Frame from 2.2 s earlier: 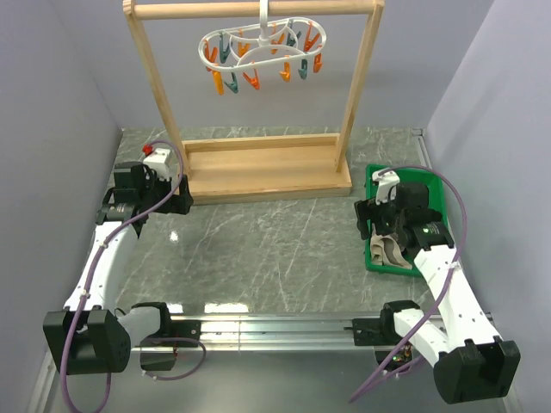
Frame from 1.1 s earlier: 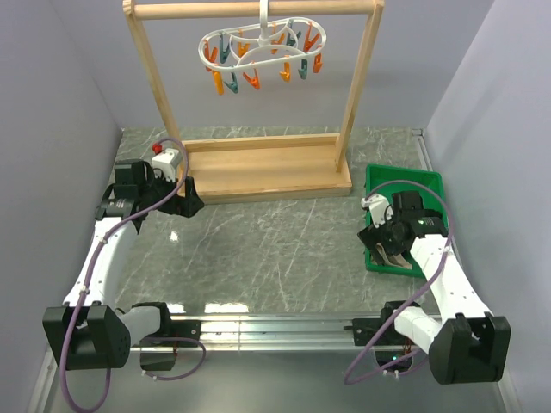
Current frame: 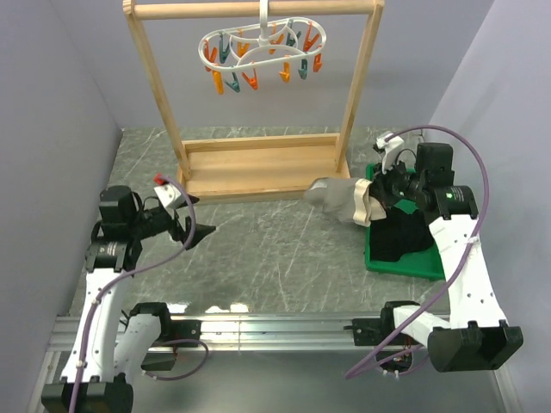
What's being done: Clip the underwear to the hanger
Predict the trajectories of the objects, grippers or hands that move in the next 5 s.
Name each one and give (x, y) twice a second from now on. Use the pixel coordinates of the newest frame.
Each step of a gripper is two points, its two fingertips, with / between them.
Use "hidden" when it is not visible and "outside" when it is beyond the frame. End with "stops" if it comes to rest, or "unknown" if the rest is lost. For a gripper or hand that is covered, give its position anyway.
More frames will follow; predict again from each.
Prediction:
grey underwear with beige waistband: (344, 200) (320, 202) (296, 201) (287, 199) (283, 206) (283, 204) (271, 191) (261, 269) (255, 278) (256, 279) (264, 268)
robot's left gripper: (198, 200)/(215, 226) (238, 218)/(247, 250) (273, 214)/(282, 244) (284, 216)/(294, 244) (289, 214)/(293, 222) (267, 204)/(267, 204) (236, 188)/(236, 188) (239, 290)/(229, 308) (268, 260)/(251, 288) (278, 258)/(263, 282) (266, 232)/(282, 249)
robot's right gripper: (368, 190)/(368, 190) (330, 181)/(330, 181) (305, 188)/(305, 188) (294, 189)/(294, 189) (288, 192)/(288, 192) (291, 191)/(291, 191) (294, 184)/(294, 184) (304, 261)/(307, 242) (322, 220)/(334, 210) (330, 222)/(345, 211) (337, 220)/(353, 213)

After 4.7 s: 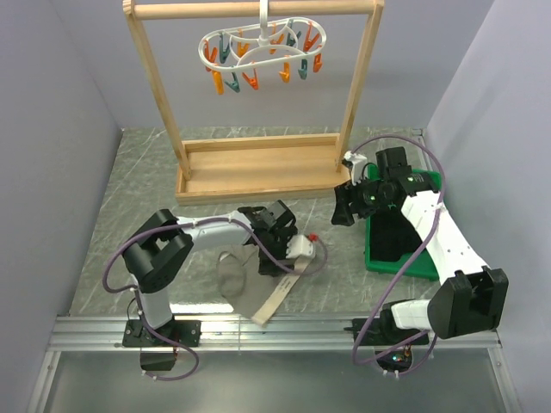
grey underwear with beige waistband: (261, 276) (266, 263) (268, 257) (268, 257) (267, 258) (267, 265) (273, 269) (277, 267) (277, 262) (275, 254) (274, 252)
robot's left gripper: (277, 249)/(274, 274) (270, 219)/(287, 236) (285, 208)/(295, 220) (289, 206)/(296, 217) (287, 213)/(293, 221) (272, 227)/(272, 227) (250, 238)/(250, 238) (239, 223)/(246, 225) (243, 236)/(248, 237) (235, 223)/(252, 226) (214, 184)/(237, 197)
robot's right gripper: (333, 221)/(348, 212) (338, 226)/(353, 217) (322, 274)/(324, 265) (298, 285)/(298, 274) (297, 298)/(295, 283) (313, 290)/(312, 284) (326, 247)/(326, 238) (312, 240)/(315, 227) (311, 262)/(316, 252) (307, 240)/(315, 227) (319, 191)/(337, 168)

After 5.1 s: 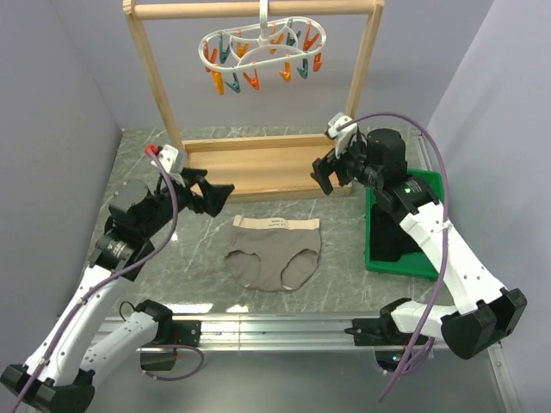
robot's left gripper: (206, 171)/(232, 184) (183, 110)/(206, 115) (186, 89)/(203, 97) (197, 78)/(215, 86) (205, 74)/(221, 82) (208, 69)/(223, 76) (216, 70)/(220, 72) (218, 73)/(222, 75) (221, 79)/(225, 81) (225, 82)/(229, 83) (227, 83)/(230, 85)
robot's right gripper: (312, 173)/(335, 151) (293, 161)/(312, 141) (288, 178)/(305, 162) (287, 179)/(304, 164) (287, 180)/(304, 165) (287, 181)/(304, 166) (287, 181)/(304, 166) (284, 166)/(296, 155) (244, 130)/(251, 121) (234, 112)/(241, 103) (229, 108)/(236, 99)

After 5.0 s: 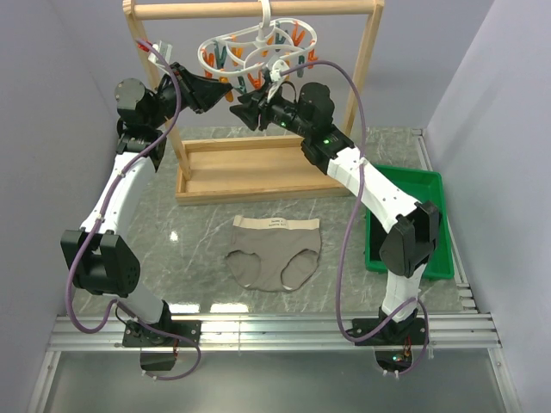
robot's right gripper: (229, 108)/(236, 99) (227, 103)/(234, 93) (225, 106)/(232, 97) (224, 103)/(231, 95) (227, 98)/(230, 95) (227, 97)/(229, 94) (227, 98)/(229, 95) (224, 118)/(236, 103) (248, 191)/(257, 178) (250, 218)/(261, 207) (250, 226)/(263, 214)

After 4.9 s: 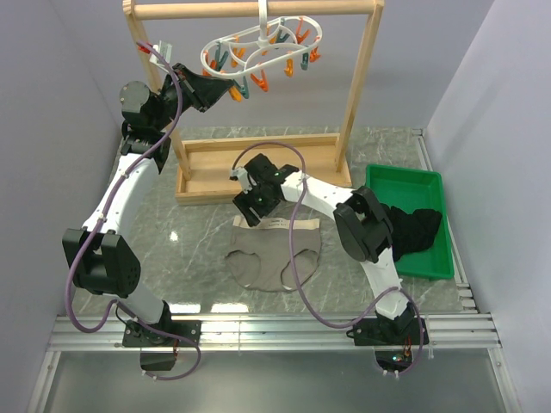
grey underwear with beige waistband: (274, 252) (272, 256) (271, 256) (265, 226) (264, 181) (260, 167) (258, 160) (258, 158) (258, 153) (255, 154) (258, 150)
robot's right gripper: (250, 226)/(263, 213) (251, 235)/(262, 223) (256, 232)/(256, 232) (260, 197)/(260, 197) (260, 155)/(260, 155) (260, 140)/(260, 140) (258, 129)/(258, 129) (257, 127)/(257, 127) (257, 119)/(257, 119) (255, 121)/(255, 121) (257, 116)/(257, 116)

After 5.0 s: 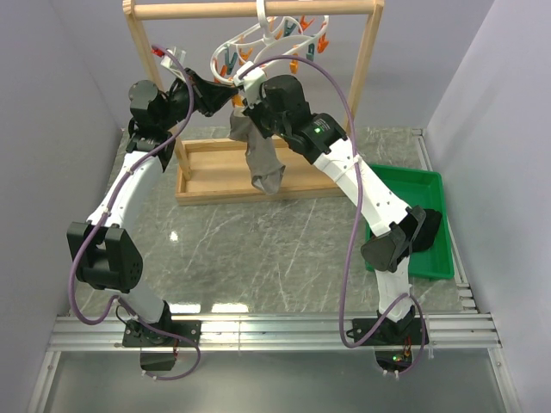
grey underwear with beige waistband: (258, 150) (259, 148) (259, 146) (258, 146) (258, 145) (256, 144) (250, 145) (243, 152) (235, 139) (243, 150) (232, 145)
robot's left gripper: (235, 89)/(235, 89) (235, 89)/(235, 89) (234, 88)/(236, 89) (233, 87)/(237, 88) (232, 86)/(239, 89) (229, 85)/(241, 89) (216, 95)/(231, 99) (206, 115)/(221, 118) (206, 137)/(221, 142) (213, 141)/(223, 143) (216, 143)/(225, 145)
robot's right gripper: (257, 116)/(257, 116) (256, 114)/(256, 114) (255, 108)/(255, 108) (255, 108)/(255, 108) (254, 108)/(254, 108) (253, 107)/(253, 107) (248, 110)/(248, 110) (242, 138)/(253, 128) (258, 147)/(274, 134) (280, 150)/(295, 142) (280, 146)/(293, 140)

